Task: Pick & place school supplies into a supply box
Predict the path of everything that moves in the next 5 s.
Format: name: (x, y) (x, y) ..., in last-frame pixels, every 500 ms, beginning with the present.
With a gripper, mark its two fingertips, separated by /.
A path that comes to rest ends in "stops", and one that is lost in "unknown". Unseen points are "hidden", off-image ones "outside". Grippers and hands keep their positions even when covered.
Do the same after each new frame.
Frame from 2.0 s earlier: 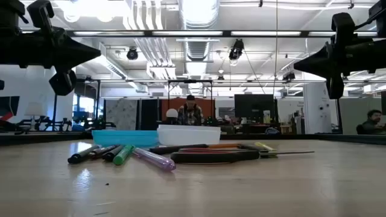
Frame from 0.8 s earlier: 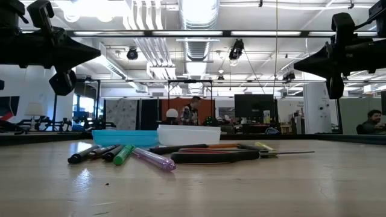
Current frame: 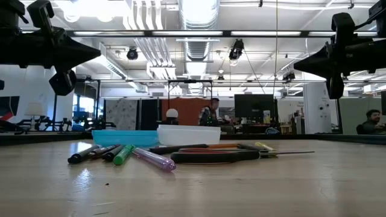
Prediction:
robot's left gripper: (99, 55)/(99, 55) (99, 55)/(99, 55) (99, 55)/(99, 55) (99, 55)/(99, 55) (99, 55)/(99, 55) (99, 55)/(99, 55) (99, 55)/(99, 55) (101, 44)/(101, 44) (101, 39)/(101, 38) (101, 47)/(101, 47) (100, 54)/(100, 54)
robot's right gripper: (294, 68)/(294, 68) (294, 68)/(294, 68) (294, 68)/(294, 68) (294, 68)/(294, 68) (294, 68)/(294, 68) (294, 68)/(294, 68) (296, 68)/(296, 68) (299, 30)/(299, 30) (271, 17)/(271, 18) (248, 69)/(249, 71) (239, 83)/(236, 92)

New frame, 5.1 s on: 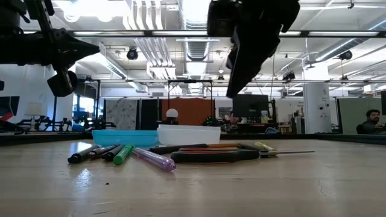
black and orange scissors: (232, 156) (232, 156) (232, 156) (231, 156) (230, 156) (229, 156) (228, 156) (216, 142) (202, 125) (189, 107) (183, 102)
robot's left gripper: (99, 56)/(99, 56) (98, 63)/(98, 63) stops
robot's right gripper: (234, 89)/(230, 97) (206, 123)/(201, 121) (204, 130)/(201, 127) (203, 142)/(200, 137) (203, 142)/(200, 138) (202, 136)/(197, 132) (202, 159)/(198, 153) (209, 168)/(208, 166) (199, 129)/(200, 130) (179, 92)/(182, 94) (177, 109)/(181, 111)

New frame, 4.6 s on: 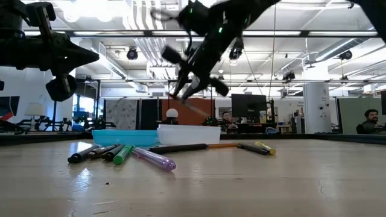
black and orange scissors: (186, 104) (182, 102) (181, 106) (182, 118) (184, 131) hidden hidden hidden hidden hidden hidden
yellow pen: (265, 148) (265, 148) (265, 148) (265, 148) (265, 148) (265, 148) (265, 148) (266, 148) (269, 148) (289, 148) (242, 126)
robot's left gripper: (98, 64)/(98, 64) (98, 64)/(98, 64) (100, 65)/(100, 65) (101, 66)/(101, 66) (101, 63)/(101, 63) (101, 60)/(101, 60) (102, 67)/(102, 67) (102, 69)/(102, 69) stops
robot's right gripper: (175, 99)/(179, 101) (178, 107)/(181, 108) (179, 99)/(183, 100) (176, 111)/(179, 112) (177, 119)/(186, 121) (201, 104)/(211, 106) (253, 120)/(274, 123) (252, 141)/(277, 143) (261, 150)/(282, 152) (282, 158)/(289, 158) (240, 105)/(241, 106)

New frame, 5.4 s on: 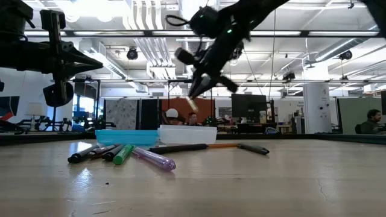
yellow pen: (191, 103) (183, 130) hidden hidden hidden hidden hidden hidden hidden hidden hidden
robot's left gripper: (101, 72)/(101, 72) (103, 71)/(103, 71) (103, 72)/(103, 72) (103, 72)/(103, 72) (103, 72)/(103, 72) (102, 69)/(102, 69) (108, 80)/(108, 78) (138, 86)/(141, 81) (163, 114)/(166, 112) (162, 133)/(165, 132) (164, 136)/(168, 135)
robot's right gripper: (189, 97)/(190, 97) (182, 129)/(184, 130) (174, 102)/(185, 104) (203, 89)/(204, 93) (237, 115)/(235, 117) (248, 119)/(254, 122) (246, 117)/(252, 121) (249, 122)/(252, 125) (244, 116)/(249, 121) (232, 113)/(239, 122) (227, 124)/(235, 132)

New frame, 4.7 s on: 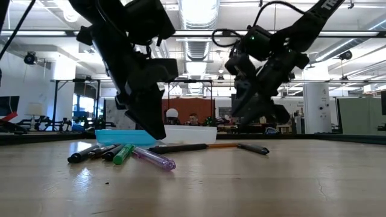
orange pencil: (201, 146) (201, 146) (201, 146) (201, 146) (201, 146) (201, 141) (200, 136) (200, 136) (198, 134) (189, 120) (180, 107)
robot's left gripper: (160, 136)/(164, 135) (167, 137)/(171, 136) (169, 143)/(173, 143) (169, 143)/(173, 142) (169, 143)/(174, 142) (169, 143)/(174, 142) (171, 137)/(175, 136) (171, 137)/(174, 137) (172, 137)/(173, 137) (173, 112)/(173, 112) (177, 109)/(178, 108)
robot's right gripper: (231, 117)/(239, 126) (228, 123)/(236, 132) (233, 131)/(238, 136) (231, 134)/(236, 140) (232, 138)/(235, 141) (234, 142)/(236, 144) (235, 144)/(237, 146) (235, 145)/(237, 147) (234, 140)/(236, 142) (229, 97)/(231, 100) (234, 97)/(237, 100)

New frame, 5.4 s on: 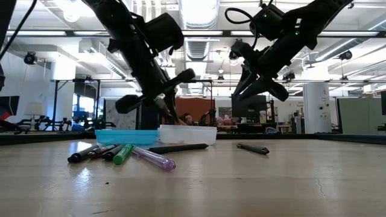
orange pencil: (179, 121) (183, 134) hidden hidden hidden hidden hidden hidden hidden hidden hidden
dark grey pen: (253, 149) (253, 149) (253, 149) (253, 149) (253, 149) (242, 136) (224, 113) (205, 91) (186, 110) hidden hidden
robot's left gripper: (177, 122)/(177, 122) (175, 124)/(178, 122) (174, 102)/(177, 101) (158, 88)/(160, 86) (129, 82)/(131, 80) (123, 81)/(124, 79) (124, 82)/(125, 81) (124, 82)/(125, 80) (125, 81)/(126, 79) (111, 93)/(113, 90) (82, 122)/(88, 119)
robot's right gripper: (234, 97)/(238, 100) (234, 97)/(238, 100) (250, 107)/(255, 111) (249, 111)/(265, 122) (230, 133)/(250, 138) (243, 154)/(255, 154) (253, 151)/(254, 151) (201, 92)/(202, 93) (179, 115)/(183, 117) (183, 95)/(194, 99) (219, 105)/(231, 106)

